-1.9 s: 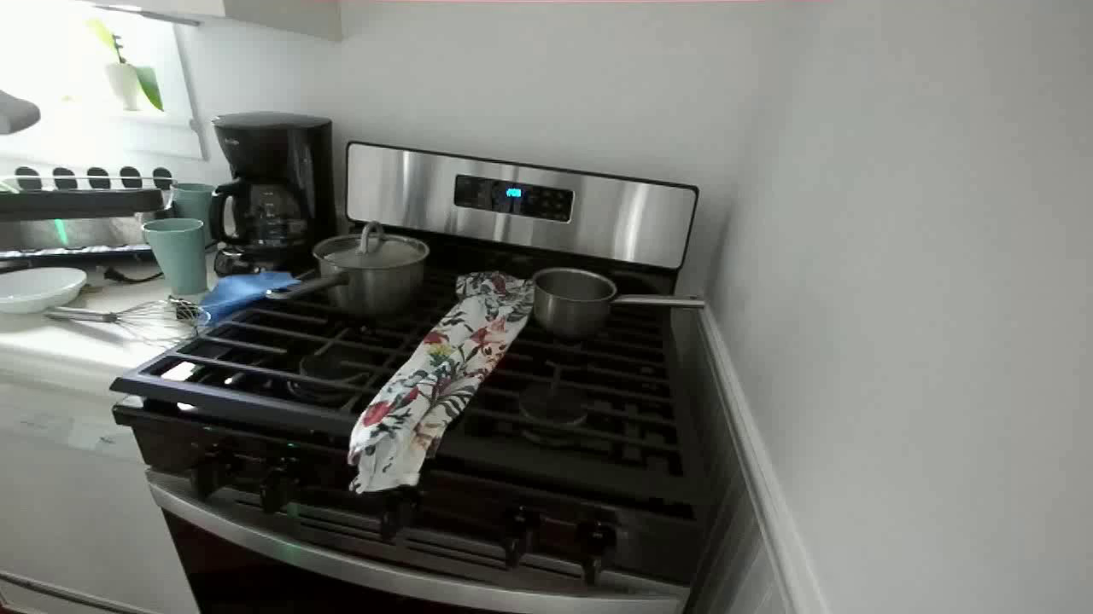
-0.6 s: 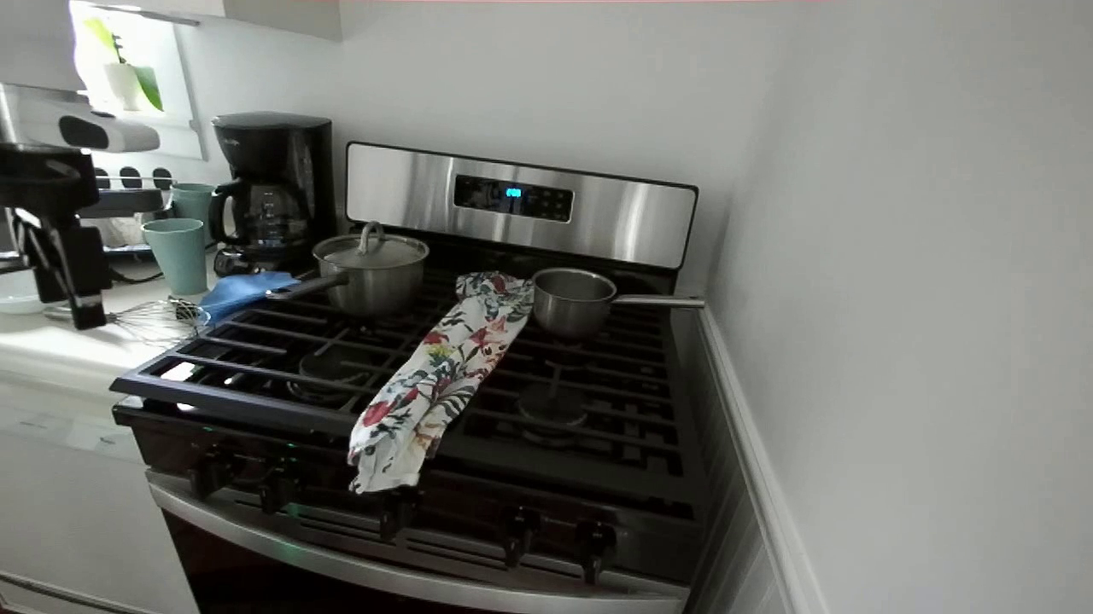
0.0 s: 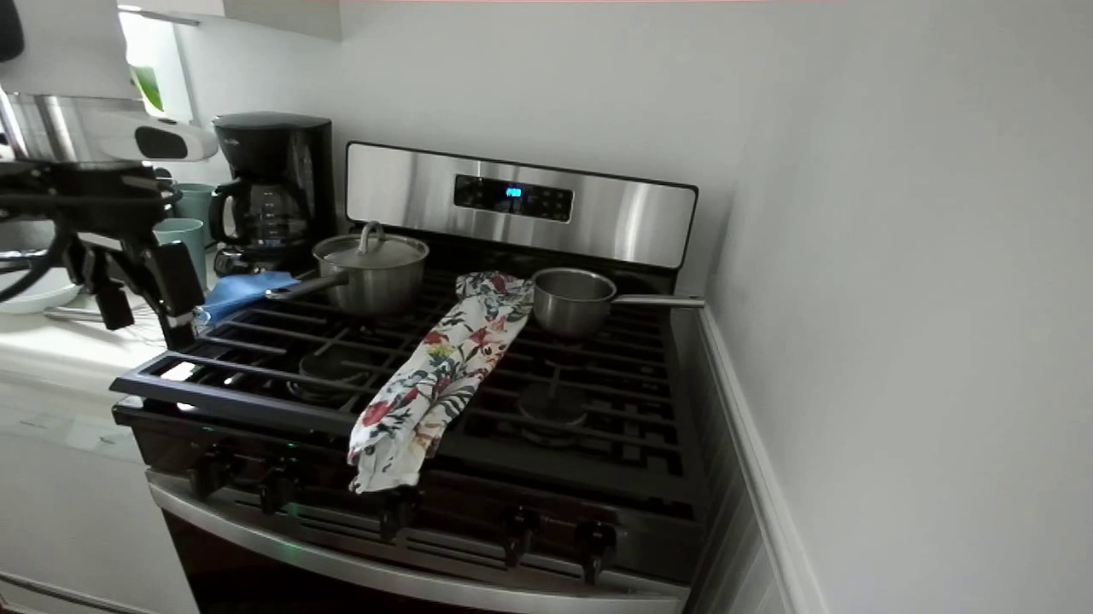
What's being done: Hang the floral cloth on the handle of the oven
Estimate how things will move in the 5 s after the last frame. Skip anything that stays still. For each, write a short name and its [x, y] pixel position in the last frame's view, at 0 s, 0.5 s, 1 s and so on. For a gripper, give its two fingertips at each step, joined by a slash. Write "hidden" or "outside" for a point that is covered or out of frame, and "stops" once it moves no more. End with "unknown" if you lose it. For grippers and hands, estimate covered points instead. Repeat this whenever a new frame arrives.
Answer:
floral cloth: [441, 375] [441, 375] [441, 375] [441, 375] [441, 375] [443, 375] [437, 365] [416, 359] [354, 334] [292, 261] [261, 233]
gripper: [182, 347]/[127, 329] [231, 371]/[177, 354] [347, 419]/[284, 404] [415, 441]/[349, 432] [413, 457]/[354, 449] [402, 458]/[377, 455] [389, 431]/[385, 431] [366, 404]/[361, 404] [308, 316]/[303, 316] [231, 157]/[226, 159] [148, 16]/[143, 19]

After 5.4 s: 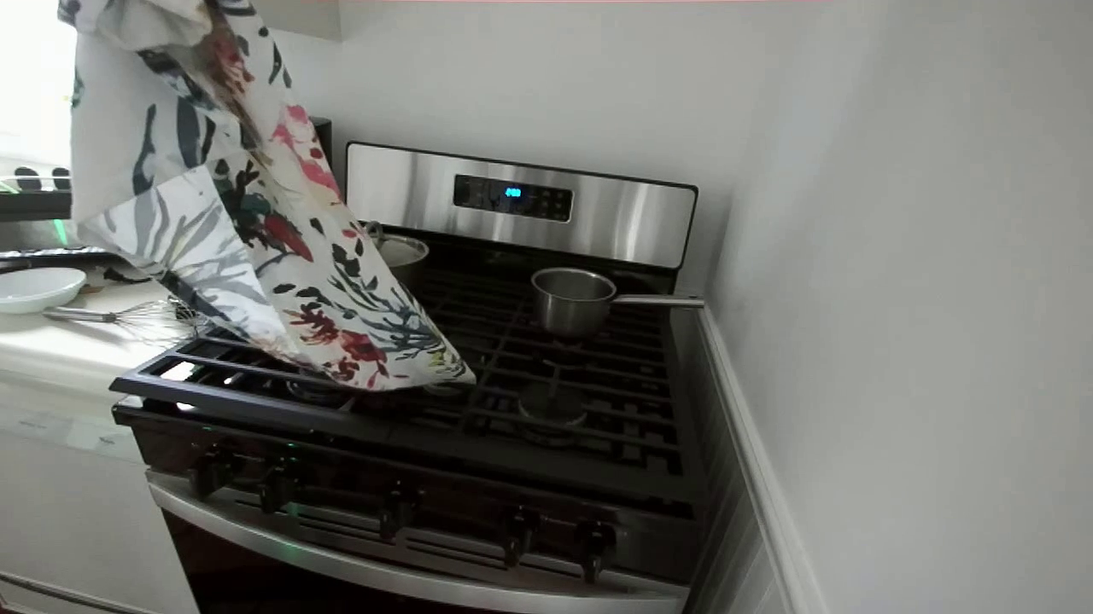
floral cloth: [236, 211] [216, 217] [198, 223] [201, 229] [203, 229] [208, 235] [225, 276] [227, 302] [245, 296] [285, 323] [288, 309]
gripper: outside outside outside outside outside outside [163, 22]/[160, 22] [181, 106]/[178, 105] [200, 94]/[199, 93] [258, 158]/[257, 156] [258, 133]/[257, 130]

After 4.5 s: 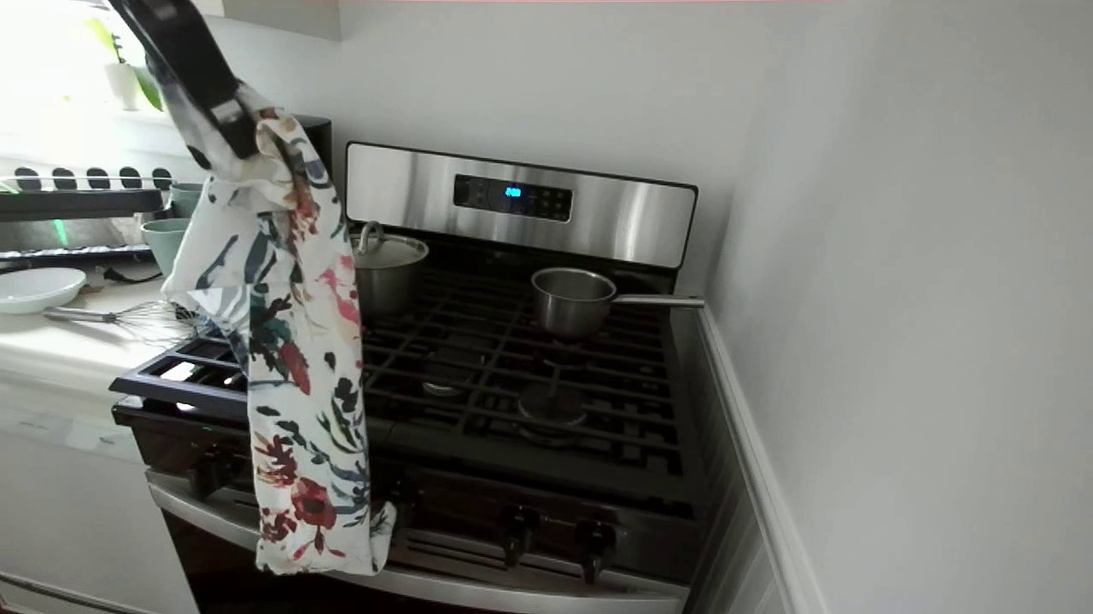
floral cloth: [285, 324] [288, 311] [298, 272] [290, 236] [285, 233] [292, 265] [308, 310] [329, 345] [325, 384] [320, 433] [307, 491]
gripper: [256, 153]/[254, 152] [259, 138]/[258, 136] [261, 62]/[260, 59] outside outside [201, 36]/[202, 33] [257, 99]/[257, 96] [293, 160]/[293, 157] [294, 221]/[293, 218] [282, 308]/[282, 304] [254, 402]/[253, 398]

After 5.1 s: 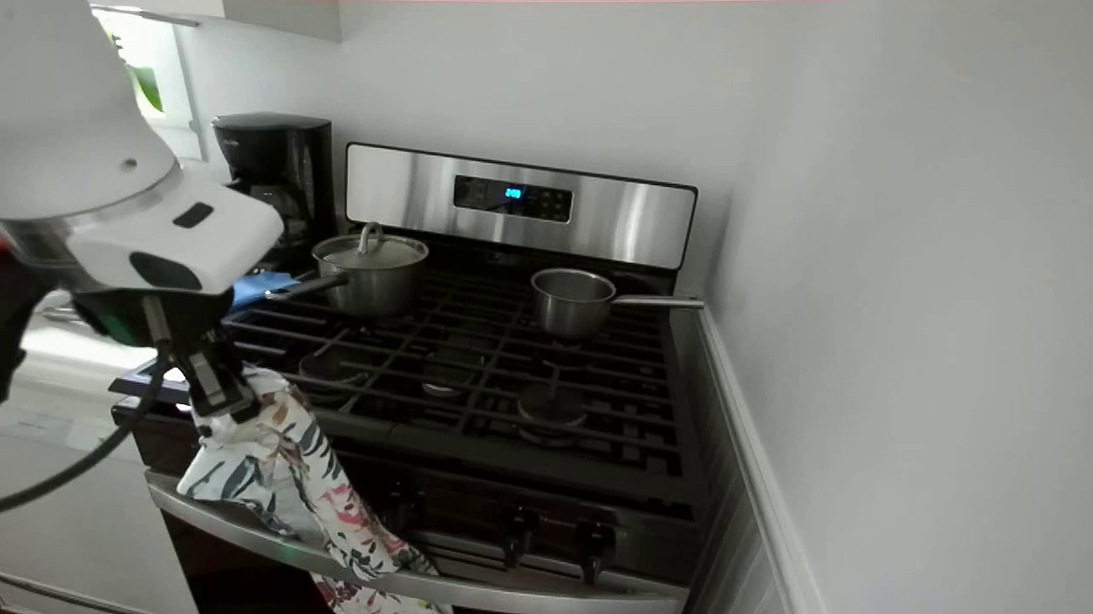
floral cloth: [304, 500] [285, 544] [290, 575] [308, 580] [326, 584] [332, 587] [340, 587] [349, 587] stops
gripper: [251, 416]/[250, 412] [221, 517]/[219, 513] [195, 609]/[192, 606] outside outside outside outside outside outside outside outside/[253, 576]

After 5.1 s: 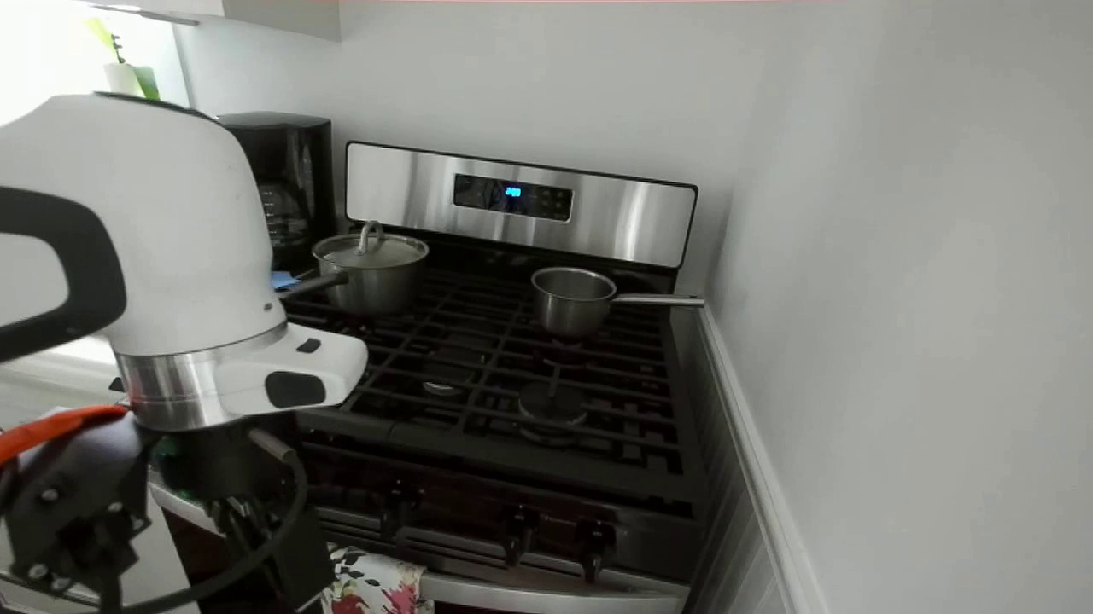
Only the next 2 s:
gripper: outside/[254, 569] [306, 587]/[254, 533] [303, 583]/[251, 528] [309, 579]/[256, 525] [317, 562]/[265, 508]

